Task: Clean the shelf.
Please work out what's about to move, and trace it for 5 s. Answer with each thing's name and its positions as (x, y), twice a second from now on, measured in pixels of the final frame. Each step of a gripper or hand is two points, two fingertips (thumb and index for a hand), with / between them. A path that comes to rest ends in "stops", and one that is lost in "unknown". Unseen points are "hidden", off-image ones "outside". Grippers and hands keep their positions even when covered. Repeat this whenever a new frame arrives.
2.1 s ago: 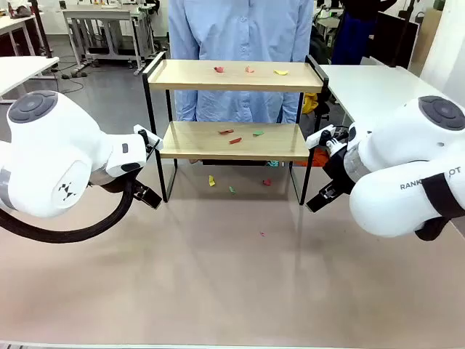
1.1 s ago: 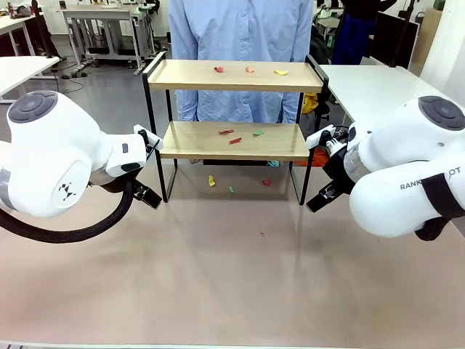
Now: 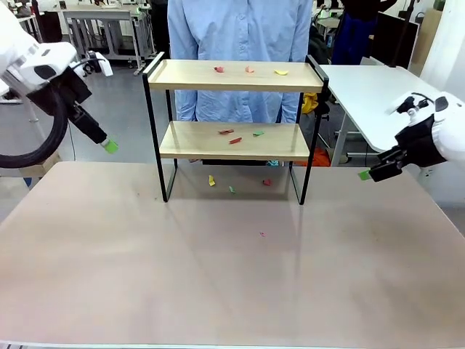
teal microfiber duster: (274, 164) (274, 164) (274, 164) (274, 164) (274, 164) (274, 164) (274, 164) (274, 164) (274, 164) (274, 164) (284, 149)
robot's left gripper: (114, 150)/(103, 136) (114, 141)/(103, 128) (112, 127)/(119, 115) (77, 132)/(104, 124) (82, 126)/(108, 117) (88, 140)/(112, 131) (87, 145)/(107, 129) (86, 143)/(103, 125) (85, 136)/(100, 118) (85, 132)/(99, 114) (85, 132)/(99, 114)
robot's right gripper: (379, 160)/(360, 176) (381, 148)/(363, 164) (370, 104)/(361, 116) (390, 122)/(392, 137) (383, 119)/(384, 134) (386, 135)/(391, 149) (381, 150)/(389, 163) (383, 147)/(391, 159) (388, 137)/(395, 149) stops

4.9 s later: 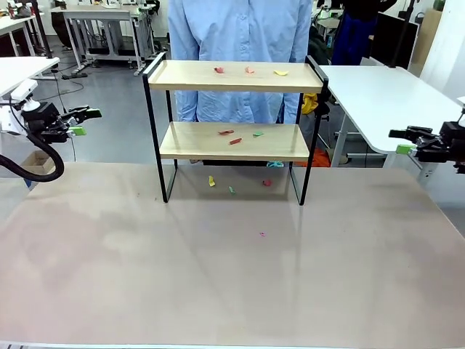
teal microfiber duster: (276, 161) (320, 105) (354, 77) (359, 79) (355, 79) (348, 77) (344, 74) stops
hand on the right: outside (321, 97)/(331, 107) (354, 66)/(368, 72) (358, 68)/(373, 73) (354, 68)/(369, 73) (347, 67)/(362, 73) (343, 64)/(358, 70) stops
robot's right gripper: (389, 135)/(397, 148) (389, 135)/(397, 148) (389, 135)/(397, 148) (389, 135)/(397, 148) (390, 134)/(397, 146) (421, 77)/(419, 84) (412, 53)/(390, 62) (409, 57)/(386, 65) (404, 67)/(377, 79) (389, 82)/(360, 92) (383, 93)/(352, 100)

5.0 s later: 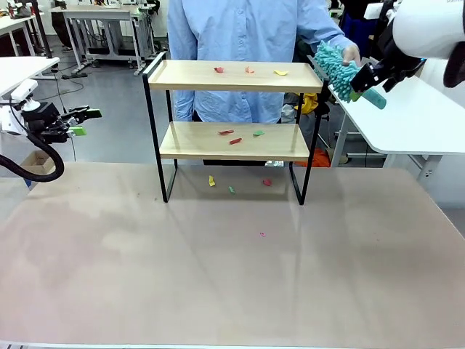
teal microfiber duster: (347, 73) (347, 74) (349, 74) (351, 75) (352, 79) (354, 81) (357, 84) (389, 111) (396, 151) (375, 188) (354, 224)
hand on the right: (344, 63)/(360, 69) (345, 64)/(360, 70) (346, 63)/(361, 68) (348, 61)/(362, 65) (330, 93)/(339, 99) (301, 138)/(307, 148) outside outside outside outside outside
robot's right gripper: (383, 93)/(352, 100) (375, 101)/(361, 103) (372, 100)/(369, 100) (376, 96)/(372, 96) (378, 97)/(373, 97) (377, 101)/(373, 101) (378, 101)/(374, 102) (436, 122)/(432, 124) outside (458, 200)/(461, 204) (410, 215)/(413, 218)

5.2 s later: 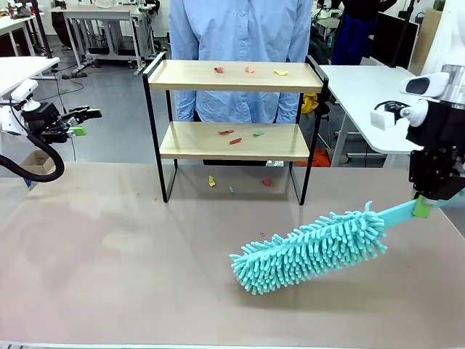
teal microfiber duster: (346, 239) (347, 239) (347, 239) (347, 239) (347, 239) (326, 195) (299, 153) (290, 155) (264, 148) (213, 134) (189, 131)
hand on the left: outside (232, 115)/(229, 123) (252, 113)/(251, 122) (264, 115)/(266, 124) (263, 115)/(265, 124) outside outside outside outside outside outside
robot's right gripper: (415, 214)/(418, 217) (417, 214)/(420, 217) (416, 214)/(420, 217) (416, 214)/(420, 217) (416, 214)/(419, 217) (412, 191)/(412, 193) (351, 165)/(346, 165) (344, 170)/(339, 169) (300, 165)/(294, 165) (230, 158)/(224, 157) (197, 152)/(191, 150)

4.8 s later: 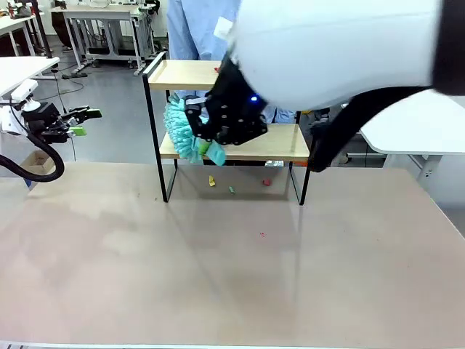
teal microfiber duster: (191, 132) (186, 131) (183, 133) (189, 130) (192, 129) (189, 131) (194, 132) (202, 132) (219, 131) (253, 129) (277, 129)
robot's right gripper: (204, 152)/(198, 150) (194, 156)/(188, 154) (192, 156)/(186, 154) (192, 152)/(186, 150) (178, 149)/(173, 147) (176, 159)/(171, 158) (176, 160)/(170, 159) (183, 162)/(178, 160) (209, 163)/(204, 161) (248, 161)/(243, 159) (295, 161)/(290, 160)

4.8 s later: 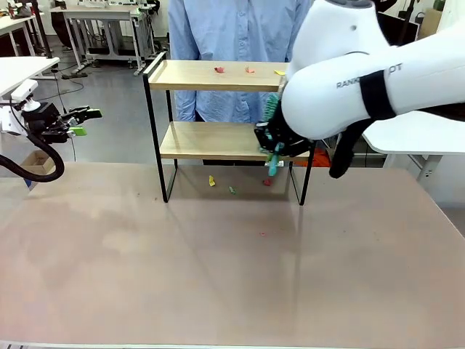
teal microfiber duster: (277, 130) (277, 128) (276, 125) (269, 125) (273, 154) (328, 206) (364, 221) (385, 230) stops
hand on the left: outside outside outside outside outside outside outside outside outside (224, 84)/(220, 92) (241, 71)/(240, 80)
robot's right gripper: (277, 163)/(272, 161) (306, 157)/(301, 156) (303, 158)/(297, 157) (293, 147)/(288, 147) (312, 178)/(310, 179) (415, 213)/(415, 215) outside stops

